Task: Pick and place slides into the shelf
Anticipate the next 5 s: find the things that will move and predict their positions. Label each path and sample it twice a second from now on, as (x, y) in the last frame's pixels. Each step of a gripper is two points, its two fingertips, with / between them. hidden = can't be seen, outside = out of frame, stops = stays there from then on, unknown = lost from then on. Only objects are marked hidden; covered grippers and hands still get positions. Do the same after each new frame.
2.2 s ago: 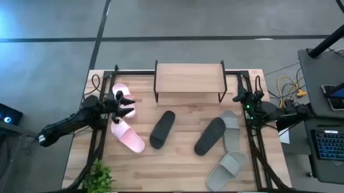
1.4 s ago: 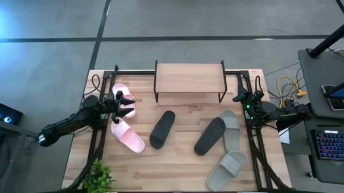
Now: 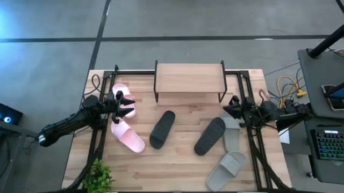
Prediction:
gray slide sandal: (231, 131) (231, 131) (231, 131) (231, 131) (231, 131) (231, 131) (231, 131) (231, 131) (231, 131) (235, 134) (238, 136)
robot's right gripper: (223, 108)/(223, 108) (238, 93)/(237, 93) (225, 89)/(225, 89) (209, 107)/(209, 107) (216, 124)/(220, 121) (213, 127)/(216, 122) (208, 128)/(208, 123) (211, 128)/(210, 124) (211, 130)/(209, 126) (215, 130)/(215, 128) (216, 126)/(216, 126)

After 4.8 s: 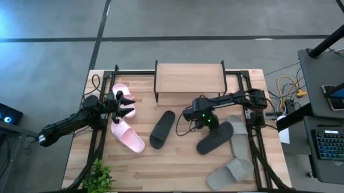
black slide sandal: (215, 138) (215, 138) (215, 138) (214, 138) (206, 139) (192, 141) (184, 142) stops
robot's left gripper: (136, 103)/(135, 109) (136, 103)/(135, 109) (136, 103)/(135, 109) (136, 103)/(135, 109) (136, 103)/(135, 109) (136, 103)/(135, 109) (136, 103)/(135, 109) (134, 102)/(132, 106) (130, 96)/(127, 97) (123, 89)/(118, 91) (132, 92)/(129, 94)
robot's right gripper: (217, 128)/(217, 128) (216, 126)/(216, 126) (233, 137)/(235, 135) (232, 139)/(237, 137) (222, 133)/(225, 131) (199, 132)/(202, 129) (192, 131)/(194, 128) (192, 132)/(195, 129) stops

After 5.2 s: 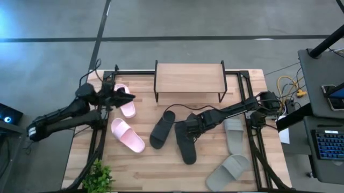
black slide sandal: (185, 143) (185, 143) (185, 143) (185, 143) (184, 144) (180, 144) (174, 144) (171, 142) (167, 139) stops
black slide sandal: (162, 130) (162, 130) (162, 130) (162, 130) (162, 130) (162, 130) (161, 129) (159, 128) (156, 126) stops
robot's left gripper: (138, 97)/(136, 100) (145, 112)/(145, 112) (156, 127)/(156, 127) (171, 136)/(171, 136) (176, 142)/(176, 142) (173, 141)/(173, 141) (173, 136)/(173, 136) (167, 135)/(167, 135) (162, 137)/(162, 137) (159, 137)/(159, 137) (142, 132)/(142, 132)
robot's right gripper: (195, 132)/(197, 129) (195, 133)/(198, 130) (199, 134)/(202, 132) (196, 132)/(197, 131) (196, 135)/(196, 135) (185, 137)/(185, 136) (177, 140)/(177, 140) (187, 144)/(188, 144) (174, 135)/(175, 134) (186, 138)/(186, 136) (184, 137)/(186, 131)

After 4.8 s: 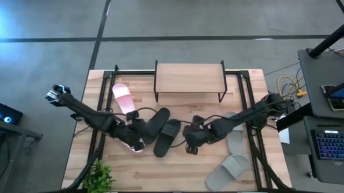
black slide sandal: (167, 138) (167, 138) (167, 138) (168, 137) (169, 135) (168, 110) (167, 80) (168, 75) stops
robot's left gripper: (149, 131)/(149, 131) (134, 131)/(134, 131) (126, 124)/(126, 124) (124, 122)/(124, 122) (124, 122)/(124, 122) (124, 119)/(124, 119) (125, 107)/(125, 107) (123, 100)/(123, 100) stops
robot's right gripper: (185, 138)/(186, 133) (172, 146)/(175, 139) (167, 141)/(170, 134) (169, 133)/(172, 128) (172, 125)/(172, 125) (167, 102)/(167, 102) (167, 70)/(167, 70) (167, 64)/(167, 64) (167, 68)/(168, 66) (169, 73)/(171, 67) (173, 69)/(177, 63)

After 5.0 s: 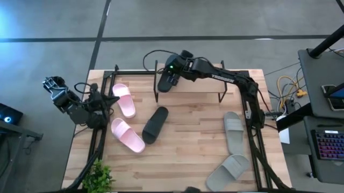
black slide sandal: (155, 125) (155, 125) (155, 125) (155, 125) (155, 125) (155, 125) (155, 125) (155, 125) (155, 125) (157, 125) (164, 125)
robot's left gripper: (121, 100)/(121, 100) (122, 101)/(122, 101) (122, 101)/(122, 101) (122, 101)/(122, 101) (122, 101)/(122, 101) (122, 102)/(122, 102) (124, 114)/(124, 114) (129, 119)/(130, 123) (136, 127)/(138, 133) (140, 123)/(142, 127) (162, 134)/(162, 136)
robot's right gripper: (173, 69)/(177, 63) (185, 73)/(185, 73) (178, 71)/(178, 70) (174, 70)/(174, 70) (177, 75)/(177, 75) (177, 88)/(177, 88) (177, 105)/(177, 105) (177, 131)/(179, 130) (185, 156)/(189, 153) (189, 161)/(192, 159) (190, 160)/(193, 158)

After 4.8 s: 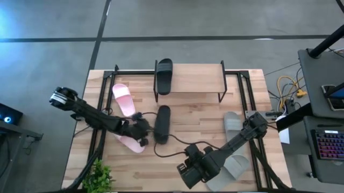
black slide sandal: (162, 125) (166, 126) (166, 126) (166, 131) (166, 136) (167, 136) (168, 137) stops
robot's left gripper: (153, 129)/(153, 131) (159, 132)/(159, 134) (158, 119)/(158, 121) (168, 135)/(168, 136) (160, 130)/(159, 131) (154, 134)/(154, 135) (159, 139)/(159, 140) (157, 138)/(156, 139) (139, 126)/(139, 128) (134, 120)/(134, 121) (132, 119)/(132, 120)
robot's right gripper: (189, 161)/(192, 159) (190, 160)/(193, 159) (193, 158)/(196, 156) (193, 157)/(196, 156) (194, 157)/(197, 155) (194, 156)/(197, 155) (192, 154)/(195, 153) (182, 151)/(185, 148) (178, 142)/(182, 136) (172, 141)/(174, 132) (170, 137)/(172, 128)

